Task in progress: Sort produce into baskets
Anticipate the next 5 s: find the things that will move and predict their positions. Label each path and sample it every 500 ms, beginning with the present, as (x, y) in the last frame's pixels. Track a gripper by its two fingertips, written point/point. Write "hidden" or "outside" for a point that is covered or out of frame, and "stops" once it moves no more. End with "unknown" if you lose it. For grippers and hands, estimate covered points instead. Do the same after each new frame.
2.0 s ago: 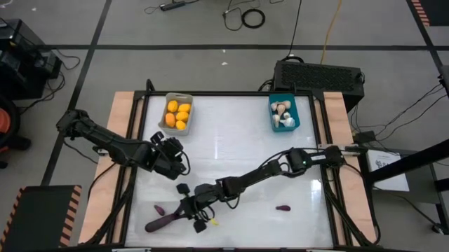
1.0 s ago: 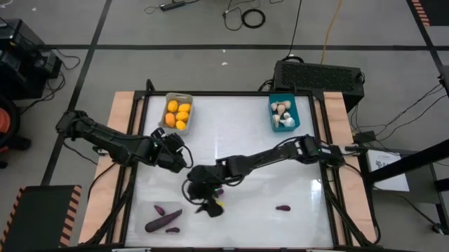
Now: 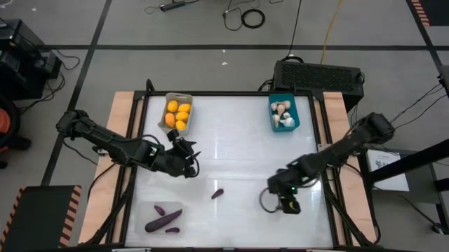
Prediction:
small purple eggplant: (283, 208) (283, 208) (279, 208) (268, 209) (240, 212) (187, 218) (175, 213) (174, 221) stops
robot's left gripper: (197, 143)/(200, 151) (207, 145)/(210, 154) (210, 149)/(212, 158) (210, 151)/(213, 160) (209, 148)/(211, 157) (180, 142)/(184, 150) (175, 140)/(179, 148) (175, 140)/(179, 148) (191, 155)/(193, 163) (212, 189)/(212, 198) (220, 193)/(220, 202)
robot's right gripper: (282, 206)/(280, 198) (288, 209)/(287, 201) (285, 214)/(285, 205) (284, 209)/(284, 206) (238, 210)/(237, 208) (186, 220)/(185, 218) (168, 216)/(168, 213) (175, 213)/(173, 204) (235, 202)/(231, 194) (251, 197)/(249, 189) (254, 192)/(253, 184)

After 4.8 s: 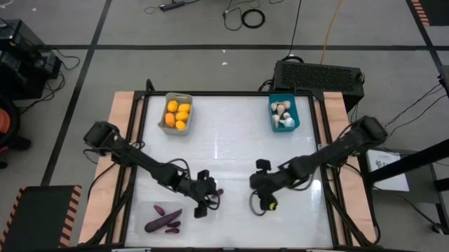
small purple eggplant: (217, 193) (217, 193) (217, 193) (218, 193) (198, 198) (171, 205) hidden (169, 212) stops
robot's left gripper: (217, 194)/(217, 203) (218, 189)/(218, 198) (214, 192)/(215, 200) (214, 193)/(215, 199) (214, 199)/(215, 199) (169, 207)/(170, 208) (155, 210)/(155, 211) (157, 208)/(158, 213) (196, 191)/(195, 197) (209, 149)/(208, 155) (194, 137)/(194, 142)
robot's right gripper: (252, 193)/(252, 185) (255, 193)/(254, 184) (255, 193)/(254, 185) (254, 193)/(254, 185) (254, 194)/(253, 185) (253, 194)/(252, 186) (253, 194)/(252, 186) (253, 194)/(252, 186) (252, 183)/(251, 175) (262, 153)/(262, 145) (277, 139)/(277, 138)

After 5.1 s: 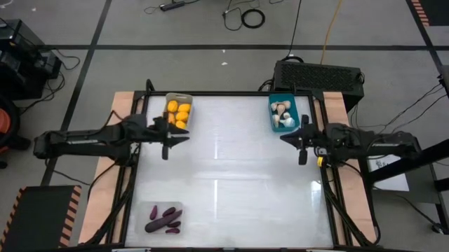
robot's left gripper: (190, 133)/(190, 138) (180, 134)/(181, 139) stops
robot's right gripper: (279, 138)/(279, 138) (284, 140)/(284, 140) (287, 131)/(287, 131) stops

